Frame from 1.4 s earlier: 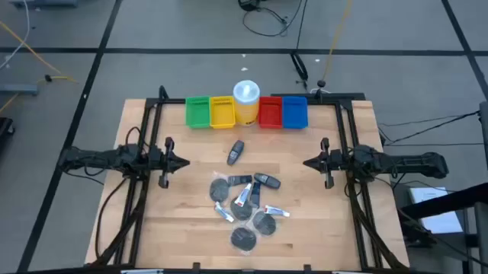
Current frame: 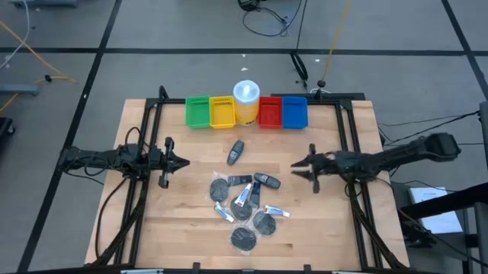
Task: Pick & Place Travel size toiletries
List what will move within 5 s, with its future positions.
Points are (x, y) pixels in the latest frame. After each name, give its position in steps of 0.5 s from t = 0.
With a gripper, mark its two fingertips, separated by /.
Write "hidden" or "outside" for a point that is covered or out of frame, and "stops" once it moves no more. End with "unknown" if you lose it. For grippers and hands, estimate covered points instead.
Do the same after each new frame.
dark gray bottle: (268, 180) (267, 180) (267, 180) (278, 160) (297, 127) (298, 118) (294, 115) stops
robot's left gripper: (191, 162)/(191, 163) (191, 162)/(191, 163) (191, 162)/(191, 163) (191, 162)/(191, 163) (191, 162)/(191, 163) (191, 162)/(191, 163) (191, 162)/(191, 163) (189, 160)/(189, 161) (194, 156)/(194, 157) (217, 160)/(217, 161) (240, 182)/(241, 183)
robot's right gripper: (290, 172)/(290, 166) (265, 185)/(266, 169) (266, 187)/(268, 174) (269, 174)/(272, 165) (294, 127)/(302, 123) (290, 109)/(298, 107) (289, 112)/(298, 110) (278, 112)/(288, 106) (269, 170)/(272, 160) (267, 188)/(269, 178) (262, 201)/(260, 186)

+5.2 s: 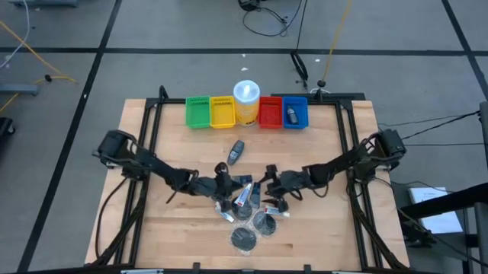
dark navy tube: (255, 195) (257, 196) (258, 197) (257, 196) (255, 194) (255, 193) (255, 191) (255, 188) (265, 163) (271, 119) (269, 111)
small toothpaste tube: (243, 195) (242, 194) (241, 193) (239, 193) (239, 193) (238, 193) (237, 193) (234, 195) (230, 196) stops
robot's right gripper: (260, 200)/(256, 184) (260, 203)/(253, 190) (267, 193)/(265, 187) (268, 166)/(268, 165) (258, 212)/(255, 199) (252, 204)/(256, 187) (253, 202)/(258, 187) (255, 193)/(258, 186) (269, 165)/(273, 160) (272, 114)/(276, 112) (264, 112)/(268, 110)

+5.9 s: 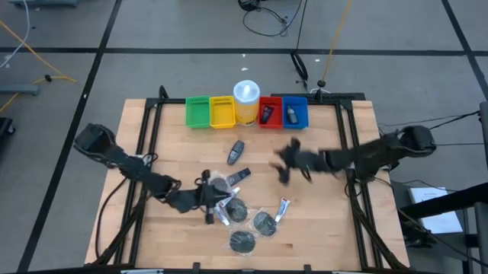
wrapped round black pad: (218, 186) (218, 186) (217, 186) (220, 186) (219, 185) (217, 184) (221, 185) (225, 187) (228, 189) (233, 195) (238, 202)
robot's left gripper: (231, 195)/(231, 196) (225, 193)/(226, 195) (214, 170)/(221, 179) (220, 175)/(222, 178) (218, 169)/(219, 169) (216, 180)/(217, 186) (222, 188)/(221, 199) (221, 192)/(221, 192) (226, 190)/(226, 190) (238, 202)/(238, 202) (242, 206)/(242, 206)
robot's right gripper: (269, 164)/(273, 154) (275, 200)/(277, 190) (274, 200)/(276, 190) (274, 200)/(276, 190) (274, 200)/(276, 190) (274, 200)/(276, 190) (274, 200)/(276, 190) (274, 200)/(276, 189) (274, 203)/(275, 192) (259, 209)/(258, 195) (252, 210)/(251, 198)

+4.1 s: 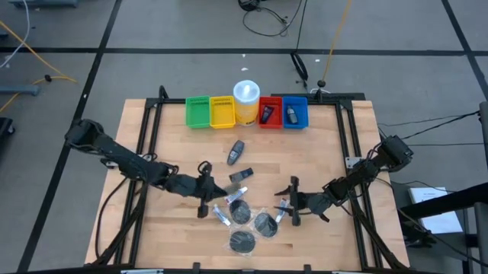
wrapped round black pad: (229, 190) (234, 196) (240, 203) (242, 209) (243, 208) (244, 206) (246, 205) (248, 201) (259, 191) (264, 188) (264, 188)
robot's left gripper: (228, 195)/(228, 195) (240, 203)/(240, 203) (242, 206)/(242, 206) (242, 206)/(242, 206) (243, 201)/(243, 202) (243, 201)/(243, 201) (244, 201)/(244, 201) (246, 200)/(245, 204) (223, 179)/(225, 188) (246, 193)/(245, 204) (254, 185)/(253, 204)
robot's right gripper: (273, 207)/(273, 196) (256, 210)/(255, 196) (254, 212)/(253, 201) (258, 209)/(256, 193) (254, 211)/(252, 199) (256, 212)/(254, 197) (250, 208)/(249, 197) (250, 200)/(250, 198) (264, 191)/(264, 190) (269, 188)/(269, 187) (269, 189)/(269, 187)

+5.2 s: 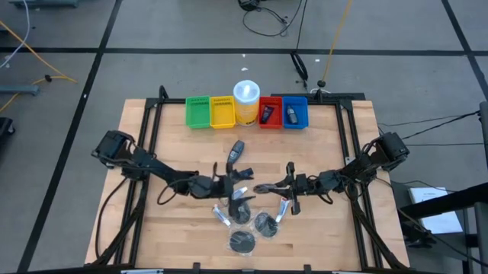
wrapped round black pad: (264, 188) (263, 188) (259, 184) (242, 172) (221, 147) (210, 115) (217, 109) (221, 111) (222, 115) stops
robot's left gripper: (255, 179)/(257, 196) (264, 183)/(265, 190) (263, 186)/(263, 187) (243, 172)/(243, 173) (219, 143)/(219, 143) (209, 116)/(210, 116) (221, 106)/(221, 106) (221, 108)/(225, 110) (218, 104)/(223, 108) (230, 163)/(232, 170) (237, 185)/(238, 192)
robot's right gripper: (269, 189)/(269, 187) (269, 189)/(269, 187) (268, 191)/(268, 187) (270, 196)/(269, 185) (272, 203)/(272, 193) stops

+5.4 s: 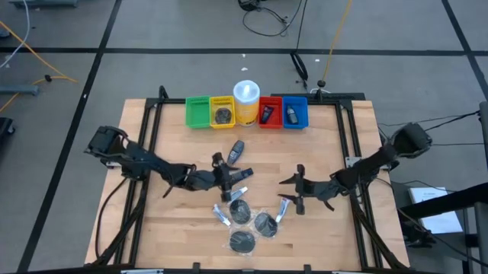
dark gray bottle: (236, 152) (236, 152) (236, 152) (239, 155) (248, 167) (259, 184) (263, 188) (264, 188) (271, 171) (287, 136) (298, 113)
dark navy tube: (241, 176) (241, 176) (241, 176) (241, 176) (241, 176) hidden hidden hidden (247, 186) stops
robot's left gripper: (241, 168)/(244, 176) (225, 150)/(235, 163) (227, 148)/(238, 158) (234, 148)/(244, 157) (250, 165)/(253, 173) (262, 182)/(262, 192) (263, 184)/(263, 195) (263, 185)/(263, 196) (259, 168)/(261, 185) (249, 172)/(255, 189) (255, 179)/(261, 196)
robot's right gripper: (278, 194)/(279, 184) (294, 190)/(296, 180) (297, 179)/(300, 170) (296, 181)/(298, 172) (294, 180)/(296, 171) (272, 195)/(271, 178) (261, 194)/(258, 185) (260, 192)/(258, 185) (268, 186)/(268, 177) (294, 128)/(303, 121) (299, 110)/(308, 107)

